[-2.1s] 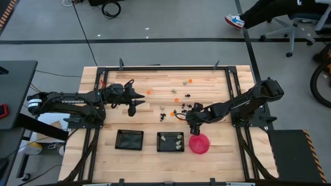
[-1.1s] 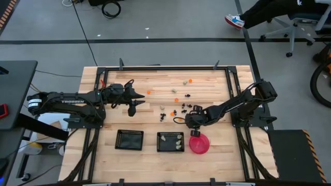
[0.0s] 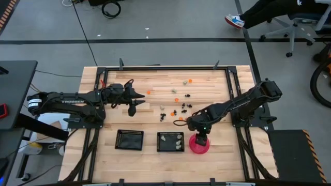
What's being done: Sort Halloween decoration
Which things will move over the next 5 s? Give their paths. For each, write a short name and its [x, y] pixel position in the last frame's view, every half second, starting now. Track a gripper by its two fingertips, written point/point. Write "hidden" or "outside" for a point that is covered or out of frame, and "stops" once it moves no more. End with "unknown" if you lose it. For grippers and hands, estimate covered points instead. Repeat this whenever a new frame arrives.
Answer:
robot's right gripper: [199, 142]/[201, 136] [197, 126]/[200, 120] [194, 124]/[197, 118] [195, 124]/[198, 120] [196, 123]/[197, 120] [197, 133]/[198, 131] [200, 142]/[201, 139] [201, 136]/[203, 131] [193, 118]/[195, 111] stops

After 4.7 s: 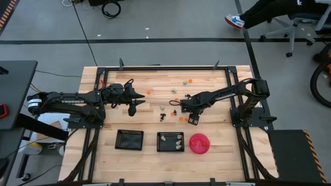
robot's right gripper: [193, 116]/[195, 110] [193, 116]/[195, 112] [192, 115]/[193, 112] [194, 132]/[195, 129] [199, 143]/[201, 139] [192, 129]/[194, 123] [183, 120]/[186, 113] [185, 122]/[187, 115] [185, 121]/[187, 117] [187, 127]/[188, 124] [201, 141]/[202, 138]

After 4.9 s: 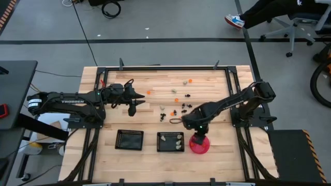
robot's right gripper: [200, 141]/[201, 138] [202, 144]/[205, 138] [190, 120]/[192, 115] [181, 117]/[182, 112] [179, 119]/[180, 113] [180, 121]/[181, 115] [180, 121]/[181, 115] [179, 122]/[180, 116] [180, 123]/[181, 118] stops

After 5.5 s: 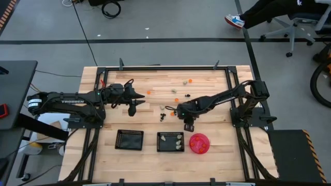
robot's right gripper: [185, 122]/[185, 119] [191, 127]/[192, 124] [197, 138]/[198, 135] [198, 145]/[199, 141] [197, 145]/[198, 142] [197, 147]/[199, 142] [190, 132]/[192, 127] [185, 116]/[186, 111] [183, 114]/[184, 109] [184, 114]/[185, 109] [184, 114]/[184, 113]

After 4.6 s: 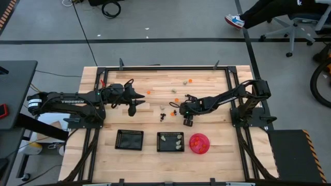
small black spider: hidden hidden hidden hidden hidden [155, 121] [149, 124] [140, 128] [133, 132] [129, 135] [133, 137]
robot's left gripper: [144, 97]/[145, 101] [144, 97]/[145, 101] [144, 98]/[145, 101] [144, 99]/[144, 103] [140, 102]/[140, 105] [136, 102]/[136, 105] [134, 100]/[134, 104] stops
robot's right gripper: [184, 114]/[185, 110] [184, 114]/[184, 113] [177, 117]/[177, 116] [169, 119]/[169, 118] [162, 120]/[162, 118] [157, 121]/[158, 119] [153, 122]/[153, 120] [141, 127]/[141, 125] [131, 135]/[131, 133] [129, 136]/[129, 135] [133, 138]/[133, 136]

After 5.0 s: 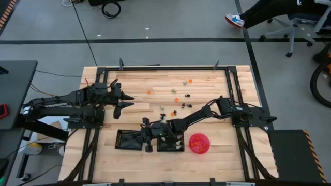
robot's right gripper: [133, 138]/[133, 136] [137, 139]/[137, 137] [137, 139]/[137, 136] [138, 136]/[138, 130] [156, 122]/[156, 116] [163, 117]/[164, 112] [164, 117]/[165, 112] [164, 118]/[165, 115] [163, 116]/[163, 116] [160, 116]/[160, 116] [158, 119]/[158, 119]

